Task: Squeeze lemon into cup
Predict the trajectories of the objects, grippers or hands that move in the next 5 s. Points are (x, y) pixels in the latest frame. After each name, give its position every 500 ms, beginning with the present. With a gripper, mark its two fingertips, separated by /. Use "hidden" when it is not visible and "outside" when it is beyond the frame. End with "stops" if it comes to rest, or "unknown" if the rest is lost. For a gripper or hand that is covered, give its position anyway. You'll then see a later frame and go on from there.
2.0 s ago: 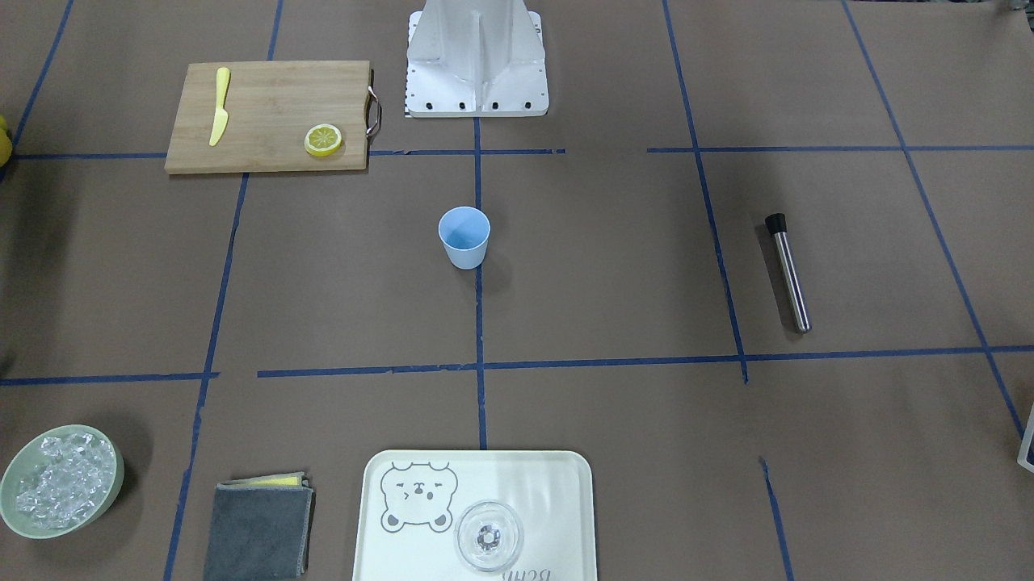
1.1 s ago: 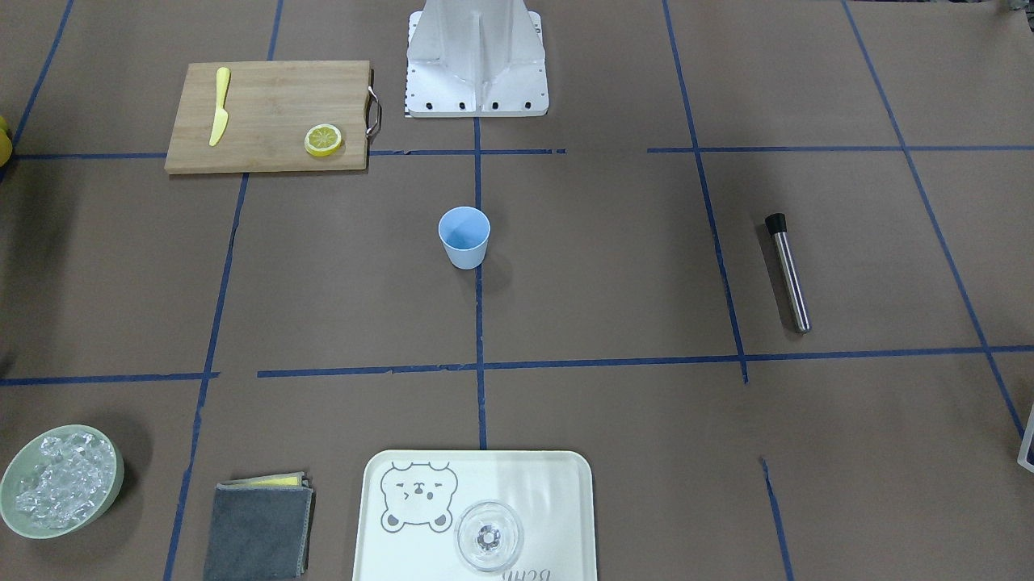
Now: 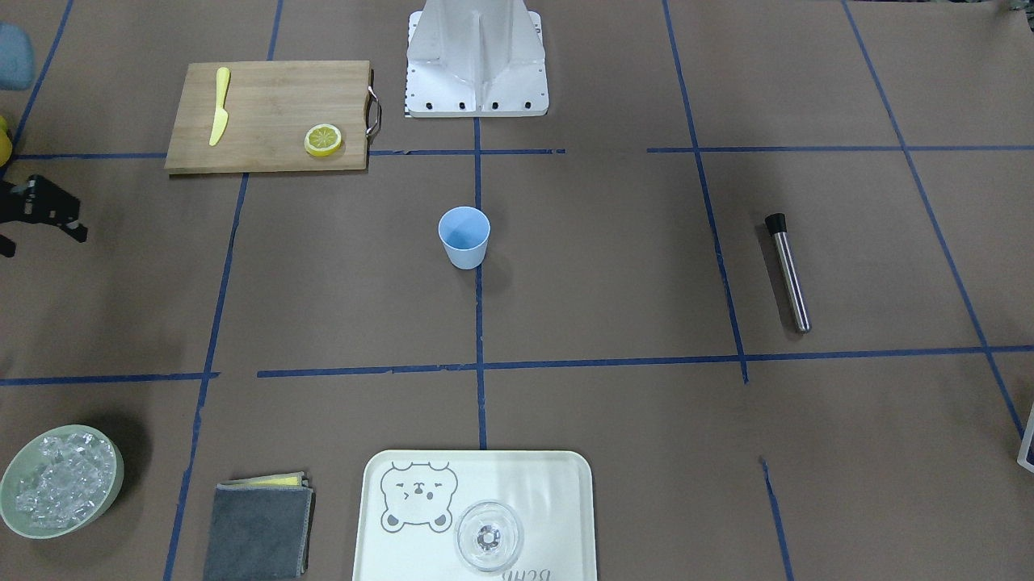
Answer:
robot's right gripper: (84, 237)/(17, 251) (240, 182)/(181, 189) (330, 145)/(277, 152) (350, 142)/(300, 147) (346, 147)/(295, 150) (343, 147)/(292, 150) (344, 144)/(294, 146) (343, 143)/(295, 145) (337, 144)/(303, 145) (326, 137)/(302, 138) (324, 133)/(301, 135)

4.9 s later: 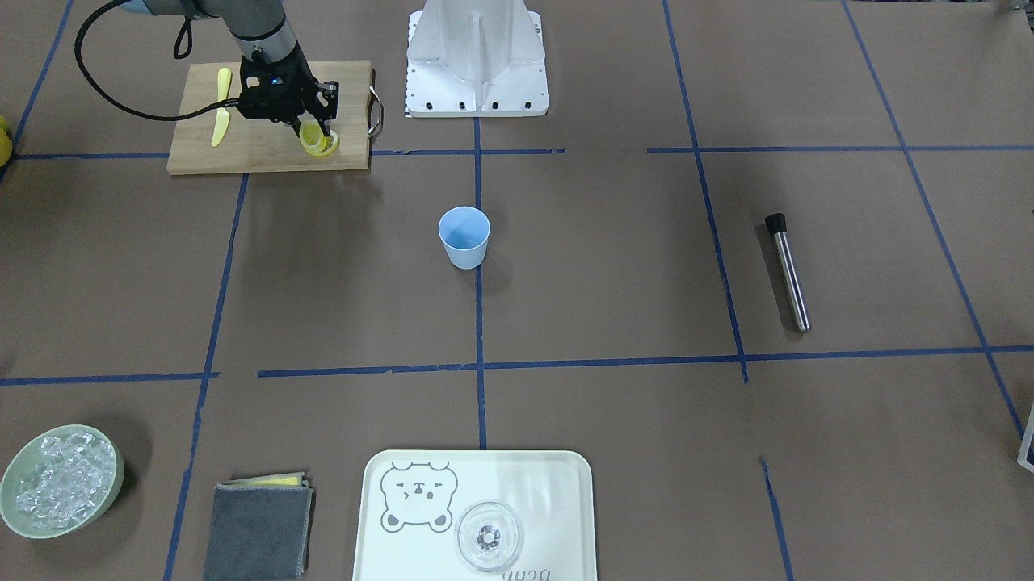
yellow lemon slice: (313, 137) (322, 138) (331, 138) (347, 144) (398, 180) (450, 216) (460, 228) (464, 236) stops
robot's left gripper: outside outside outside outside outside outside outside outside outside outside/(989, 229) (927, 266)/(872, 254)
robot's right gripper: (325, 135)/(301, 136) (319, 127)/(299, 129) (321, 133)/(298, 135) (363, 144)/(336, 145) (421, 182)/(393, 182) (469, 218)/(440, 217) (476, 225)/(445, 222) (478, 221)/(439, 218) (482, 218)/(438, 215) (422, 201)/(363, 198) (287, 204)/(221, 204)

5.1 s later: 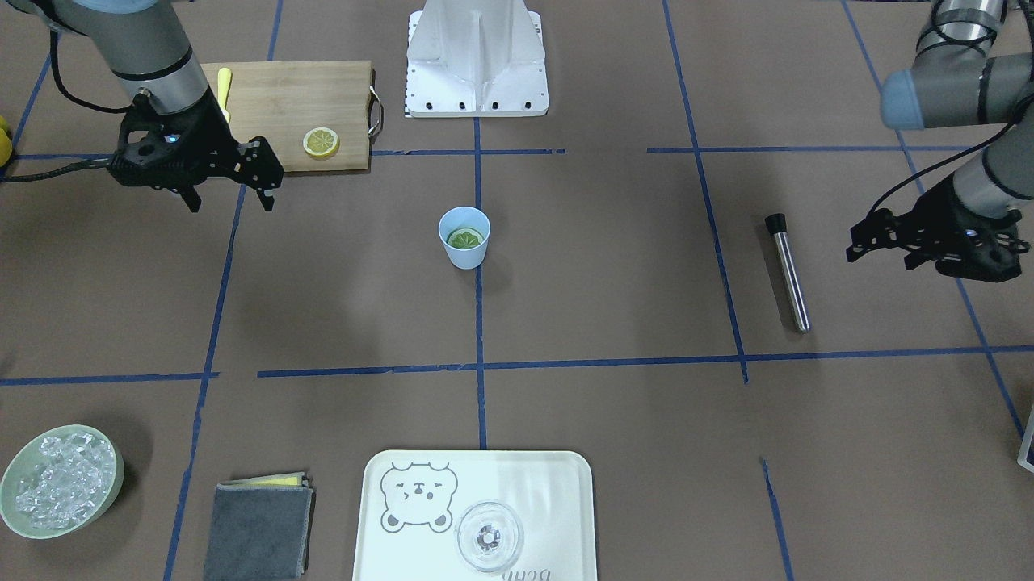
steel muddler with black tip: (788, 273) (788, 273) (788, 273) (782, 268) (745, 242) (649, 209) (538, 192) (514, 196) (490, 201) (474, 206) (470, 212)
robot's left gripper: (895, 269)/(841, 262) (837, 290)/(784, 288) (812, 299)/(778, 297) (793, 297)/(776, 296) (768, 274)/(750, 270) (642, 224)/(622, 220) (517, 201)/(496, 193) (472, 201)/(450, 188) (472, 198)/(450, 188) (483, 216)/(461, 209) (471, 228)/(450, 221)
robot's right gripper: (263, 209)/(195, 210) (240, 215)/(171, 216) (240, 216)/(171, 217) (242, 215)/(173, 217) (243, 216)/(173, 217) (227, 219)/(157, 220) (195, 228)/(122, 226) (177, 232)/(104, 231) stops

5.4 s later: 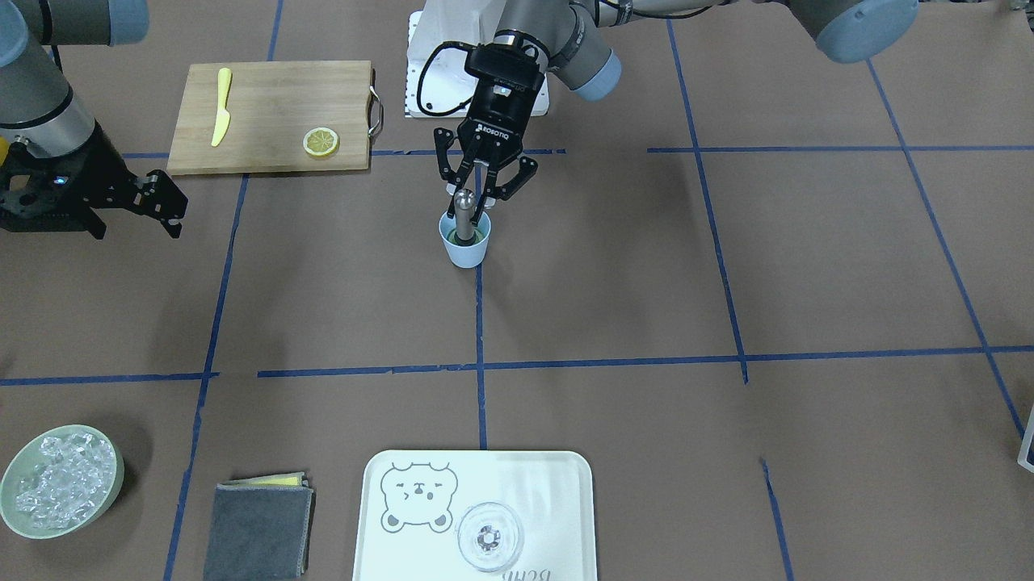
steel muddler with black tip: (465, 218) (463, 214) (461, 207) (458, 190) (456, 173) (495, 188) (590, 247) (671, 266) (747, 271) (811, 274) (807, 275)
robot's left gripper: (467, 223)/(446, 215) (467, 217)/(447, 210) (464, 220)/(445, 213) (463, 222)/(444, 215) (450, 188)/(430, 179) (493, 181)/(470, 172) (617, 269)/(595, 263) (728, 318)/(708, 311) (818, 311)/(798, 307) (822, 300)/(804, 301) (823, 300)/(806, 301)
robot's right gripper: (174, 235)/(103, 237) (170, 239)/(101, 241) (169, 238)/(100, 241) (169, 238)/(101, 241) (167, 239)/(98, 241) (159, 240)/(90, 242) (153, 241)/(83, 243) stops

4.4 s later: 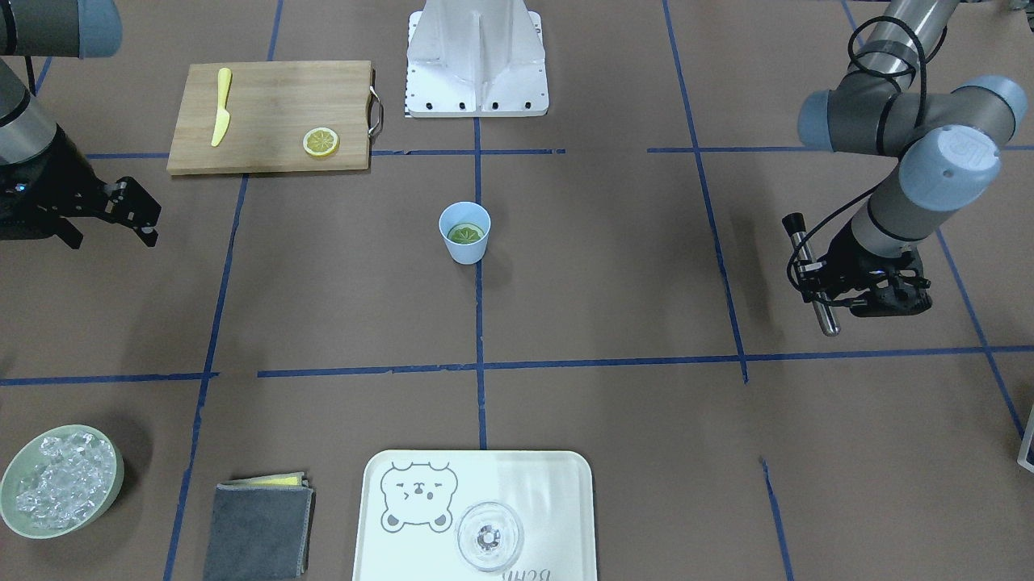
steel muddler with black tip: (811, 274) (807, 275) (800, 274) (785, 270) stops
robot's left gripper: (822, 300)/(804, 300) (823, 300)/(806, 301) (810, 300)/(793, 301) (792, 294)/(775, 295) (791, 294)/(774, 294) (791, 294)/(775, 294) (792, 295)/(774, 295) (795, 294)/(769, 294) (840, 288)/(785, 285) (1011, 269)/(944, 256) outside
robot's right gripper: (151, 242)/(81, 244) (151, 241)/(81, 243) (151, 241)/(80, 242) (151, 240)/(81, 242) (151, 240)/(81, 242) (150, 241)/(80, 242) (151, 240)/(80, 242) (149, 240)/(79, 243) (113, 238)/(41, 243) outside outside

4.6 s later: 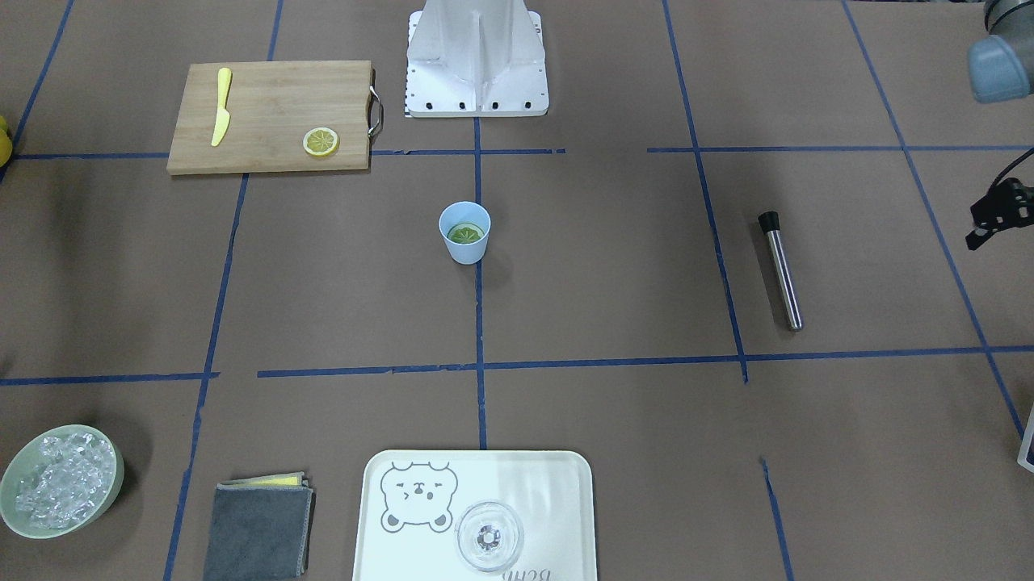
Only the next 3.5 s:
robot's left gripper: outside/(968, 250) outside outside outside outside stops

